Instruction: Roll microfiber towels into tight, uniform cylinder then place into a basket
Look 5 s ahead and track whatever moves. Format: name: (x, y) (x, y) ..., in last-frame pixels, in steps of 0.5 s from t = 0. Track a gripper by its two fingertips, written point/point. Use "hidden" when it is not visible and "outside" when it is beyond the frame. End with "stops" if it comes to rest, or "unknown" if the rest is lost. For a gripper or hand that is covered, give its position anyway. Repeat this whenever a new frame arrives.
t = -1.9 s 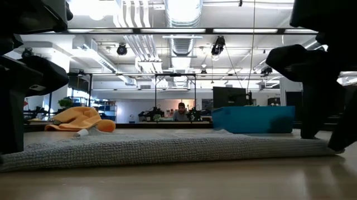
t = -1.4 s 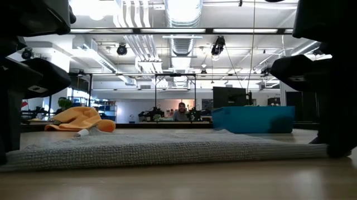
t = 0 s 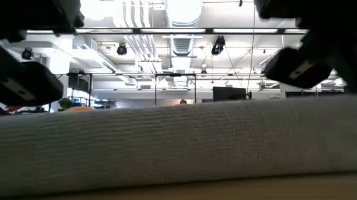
gray microfiber towel: (178, 144) (176, 150) (173, 156) (175, 137) (178, 148) (178, 164) stops
robot's left gripper: outside outside outside outside outside outside outside outside outside outside (106, 119)/(102, 113)
robot's right gripper: outside outside (356, 158)/(356, 158) outside outside outside outside outside outside (237, 65)/(232, 70) (200, 87)/(199, 90)

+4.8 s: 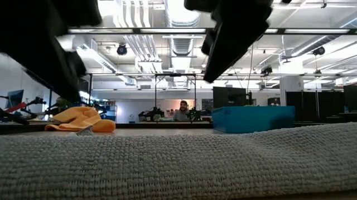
gray microfiber towel: (178, 165) (178, 164) (177, 143) (182, 139) (182, 139) (184, 140) (181, 141) (198, 144) (201, 144) (167, 139) (160, 141)
robot's left gripper: (79, 98)/(71, 89) (118, 149)/(118, 149) (135, 110)/(138, 108) (127, 49)/(127, 38) (136, 121)/(139, 120) (132, 144)/(133, 144) (132, 137)/(133, 136) (131, 134)/(133, 134) (138, 93)/(139, 86) (40, 152)/(23, 142) (65, 100)/(55, 86)
robot's right gripper: (209, 77)/(207, 81) (223, 116)/(219, 117) (227, 146)/(224, 145) (194, 88)/(192, 89) (164, 107)/(164, 108) (141, 101)/(141, 106) (164, 151)/(164, 148) (193, 93)/(190, 97) (231, 134)/(227, 132) (229, 155)/(225, 153) (215, 116)/(212, 119)

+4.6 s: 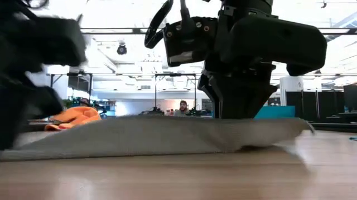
gray microfiber towel: (159, 138) (160, 142) (161, 146) (162, 150) (162, 150) (160, 150) (157, 149) (161, 148) (171, 103) (169, 108) (165, 128)
robot's left gripper: (0, 146)/outside (72, 106)/(63, 95) (34, 36)/(7, 1) (22, 56)/outside (18, 92)/outside outside (2, 166)/outside outside outside (71, 87)/(71, 87) (73, 116)/(73, 116)
robot's right gripper: (227, 155)/(224, 152) (200, 102)/(198, 106) (247, 1)/(238, 8) outside/(347, 65) outside/(353, 119) (344, 145)/(301, 133) (339, 156)/(299, 143) (305, 142)/(303, 142) outside (267, 103)/(267, 103) (242, 117)/(242, 117)

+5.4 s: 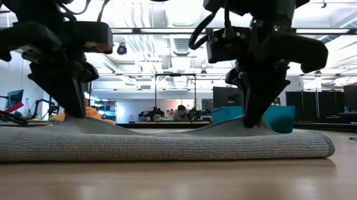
gray microfiber towel: (162, 144) (162, 146) (165, 147) (171, 148) (174, 149) (176, 149) (176, 149) (176, 149) (176, 149) (178, 149) (180, 150)
robot's left gripper: (83, 116)/(83, 116) (89, 79)/(85, 73) (83, 119)/(79, 118) (99, 137)/(98, 138) (80, 115)/(80, 115) (75, 130)/(76, 129) (74, 136)/(75, 135) (79, 135)/(80, 135) (78, 131)/(86, 127) (87, 132)/(97, 128) (91, 99)/(100, 90)
robot's right gripper: (248, 127)/(248, 127) (255, 107)/(249, 111) (275, 153)/(265, 150) (277, 154)/(266, 151) (280, 154)/(269, 151) (281, 155)/(270, 151) (281, 155)/(270, 152) (280, 154)/(270, 151) (280, 154)/(270, 152) (291, 156)/(277, 154) (290, 137)/(277, 137)

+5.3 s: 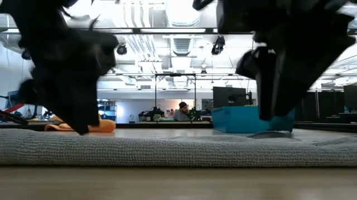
gray microfiber towel: (181, 151) (182, 148) (178, 145) (172, 141) (173, 143) (173, 143) (173, 143) (159, 144) (103, 150) stops
robot's left gripper: (87, 131)/(96, 126) (115, 103)/(122, 97) (113, 135)/(117, 134) (107, 123)/(112, 117) (96, 103)/(97, 96) (89, 108)/(88, 102) (56, 113)/(43, 111) (91, 131)/(83, 131) (42, 103)/(18, 87) (1, 108)/outside (6, 130)/outside
robot's right gripper: (280, 117)/(267, 120) (274, 106)/(261, 111) (244, 136)/(237, 134) (240, 128)/(235, 125) (270, 114)/(280, 115) (305, 136)/(328, 140) (287, 97)/(300, 122) (263, 152)/(259, 150) (213, 116)/(204, 112) (203, 71)/(159, 71) (89, 177)/(76, 128)

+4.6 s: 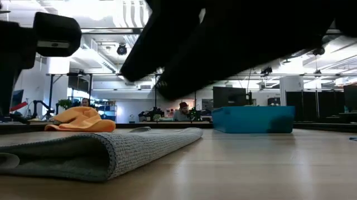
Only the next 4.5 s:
gray microfiber towel: (103, 150) (103, 150) (103, 149) (92, 137) (142, 128) (130, 124) (120, 126) (109, 128) (99, 127) (93, 143)
robot's left gripper: (3, 112)/outside (7, 126)/outside outside outside (118, 88)/(118, 88) (98, 76)/(98, 76) (92, 82)/(92, 82) (55, 84)/(55, 84) outside (19, 136)/(19, 136)
robot's right gripper: (159, 98)/(126, 81) (111, 158)/(93, 118) (133, 177)/(117, 148) (164, 148)/(164, 148) (292, 119)/(272, 114) (276, 126)/(235, 107) (254, 166)/(212, 129) (216, 138)/(215, 137) (214, 111)/(214, 111) (174, 116)/(174, 116)

